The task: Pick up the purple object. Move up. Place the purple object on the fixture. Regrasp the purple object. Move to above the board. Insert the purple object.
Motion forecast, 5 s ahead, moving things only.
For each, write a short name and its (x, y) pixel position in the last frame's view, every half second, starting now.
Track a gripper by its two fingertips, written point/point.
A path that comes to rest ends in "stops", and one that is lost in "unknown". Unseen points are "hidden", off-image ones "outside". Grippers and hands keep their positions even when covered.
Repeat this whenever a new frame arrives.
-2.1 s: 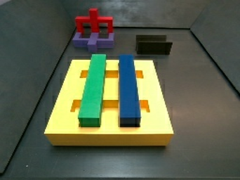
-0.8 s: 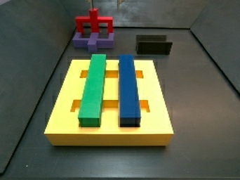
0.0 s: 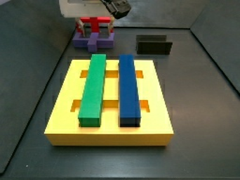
purple three-pronged block: (93, 41) (93, 41) (93, 41) (93, 41) (92, 41) (94, 41) (93, 42) (92, 37) (95, 28) (101, 21) (111, 16)
robot gripper: (84, 36)/(109, 36) (83, 42)/(107, 42) (81, 48)/(104, 48) (79, 48)/(102, 48) (84, 47)/(96, 48) (87, 48)/(97, 49) (86, 49)/(96, 50) (84, 44)/(95, 44) (88, 34)/(99, 35) (94, 25)/(106, 26) (104, 17)/(117, 18)

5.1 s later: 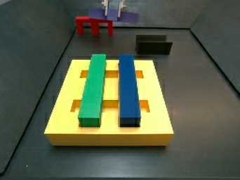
purple three-pronged block: (113, 15) (130, 25) (144, 27) (150, 26) (152, 30) (155, 31) (157, 33) (156, 36) (155, 38) stops
robot gripper: (106, 15)/(119, 17) (124, 26)/(136, 26) (138, 26)/(151, 25) (145, 23)/(158, 22) (148, 28)/(160, 27) (151, 28)/(163, 28) (153, 30)/(165, 30) (149, 32)/(167, 32) (145, 29)/(172, 29) (147, 27)/(173, 27) (146, 26)/(172, 27)

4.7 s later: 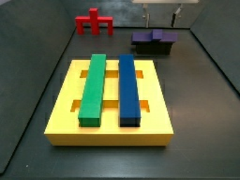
robot gripper: (147, 28)/(173, 27) (145, 26)/(171, 26) (144, 26)/(170, 27) (143, 24)/(170, 26) (146, 24)/(173, 25) (146, 29)/(172, 31) (145, 37)/(168, 38) (145, 39)/(167, 39) (147, 39)/(165, 39) (150, 39)/(162, 39) (151, 39)/(161, 39)

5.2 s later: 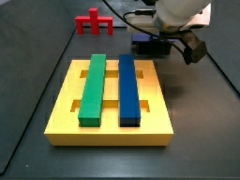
purple three-pronged block: (155, 37) (162, 9) hidden hidden hidden hidden (105, 39) (107, 60) (109, 66) (110, 72) (109, 75)
robot gripper: (150, 39)/(161, 39) (158, 6)/(172, 6) outside outside outside outside (90, 22)/(120, 22) (93, 47)/(121, 47) (94, 55)/(121, 54) (96, 62)/(122, 61) (95, 66)/(120, 65)

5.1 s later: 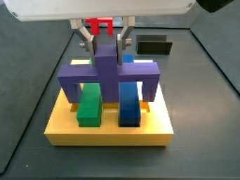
purple three-pronged block: (108, 75) (105, 79) (105, 79) (111, 82) (107, 85) (106, 87) (109, 87) (111, 87) (112, 86) (111, 86) (110, 87)
robot gripper: (94, 67)/(120, 65) (93, 69)/(118, 68) (92, 71)/(117, 71) (98, 74)/(123, 73) (94, 78)/(118, 78) (94, 80)/(118, 80) (97, 80)/(120, 80) (99, 79)/(122, 79) (101, 77)/(125, 78) (100, 77)/(124, 77) (99, 78)/(122, 79)

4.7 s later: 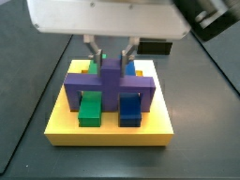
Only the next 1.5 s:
purple three-pronged block: (110, 86) (109, 88) (110, 92) (110, 95)
robot gripper: (99, 77)/(122, 77) (98, 79)/(122, 80) (99, 84)/(121, 85) (100, 88)/(121, 89)

